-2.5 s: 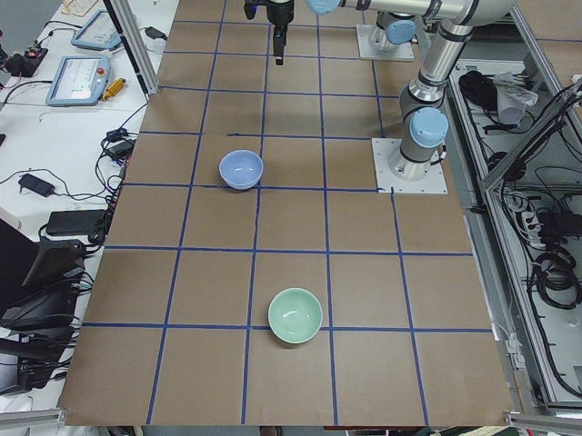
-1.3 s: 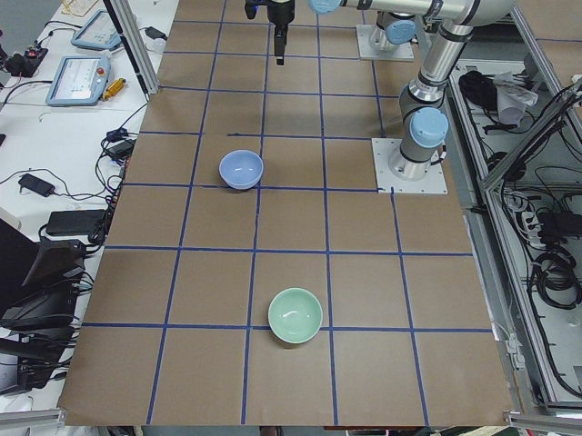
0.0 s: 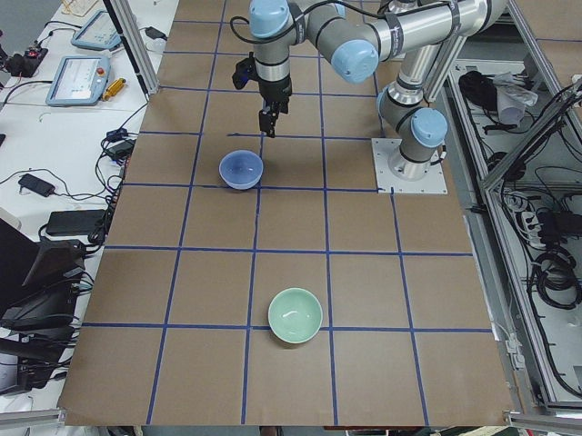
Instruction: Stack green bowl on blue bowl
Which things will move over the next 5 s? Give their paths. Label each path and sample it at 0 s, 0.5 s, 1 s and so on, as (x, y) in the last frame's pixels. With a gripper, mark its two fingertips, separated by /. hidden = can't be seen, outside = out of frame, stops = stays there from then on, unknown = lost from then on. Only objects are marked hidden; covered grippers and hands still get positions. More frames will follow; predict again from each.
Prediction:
black robot gripper: (271, 137)/(267, 127) (279, 188)/(281, 179) (287, 239)/(295, 230) (291, 273)/(305, 263) (291, 289)/(311, 278) (291, 305)/(317, 293) (290, 313)/(320, 302) (289, 315)/(321, 308) (290, 316)/(319, 309) (291, 317)/(318, 311) (294, 317)/(315, 312)

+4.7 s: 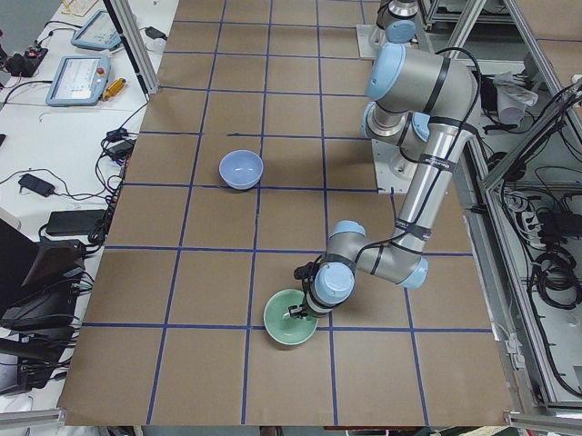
green bowl: (291, 317) (291, 318) (290, 318) (284, 309) (278, 300) (260, 269) (231, 220) (204, 173) (212, 158) (220, 151) (228, 158)
black robot gripper: (292, 317)/(317, 312) (297, 317)/(313, 313) (301, 316)/(308, 314) (298, 307)/(304, 305) (295, 297)/(301, 297) (280, 268)/(285, 268) (254, 221)/(258, 221) (229, 176)/(233, 176) (235, 160)/(239, 160) (241, 151)/(245, 151) (246, 155)/(252, 154)

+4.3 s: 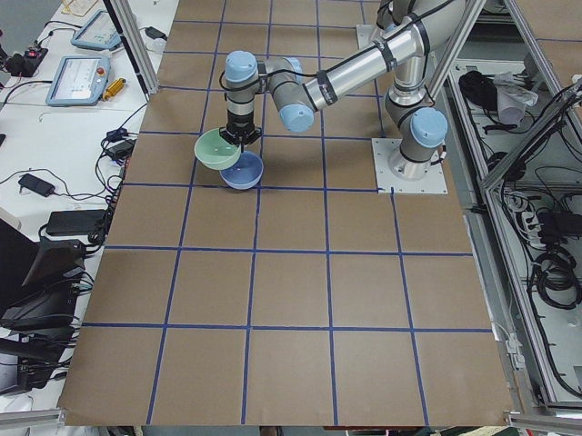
green bowl: (217, 149) (225, 155) (233, 162) (240, 167) stops
black robot gripper: (239, 150)/(243, 150) (244, 153)/(249, 153) (249, 157)/(256, 156) (251, 159)/(263, 157) (247, 151)/(274, 144) (259, 120)/(276, 109) (269, 97)/(277, 84) (274, 83)/(279, 72) (280, 70)/(281, 61) stops

